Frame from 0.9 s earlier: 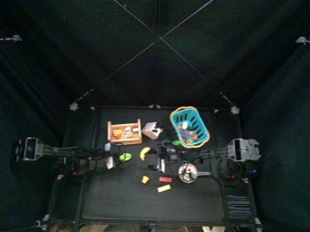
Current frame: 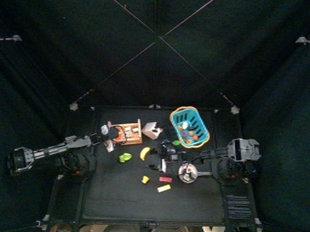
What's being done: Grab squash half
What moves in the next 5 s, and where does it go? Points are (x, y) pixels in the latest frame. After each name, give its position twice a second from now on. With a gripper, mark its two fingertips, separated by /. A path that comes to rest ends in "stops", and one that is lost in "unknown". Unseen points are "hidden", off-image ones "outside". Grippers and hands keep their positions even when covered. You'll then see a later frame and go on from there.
right gripper: (148, 166)/(148, 153) (149, 164)/(150, 151) (149, 158)/(151, 147) stops

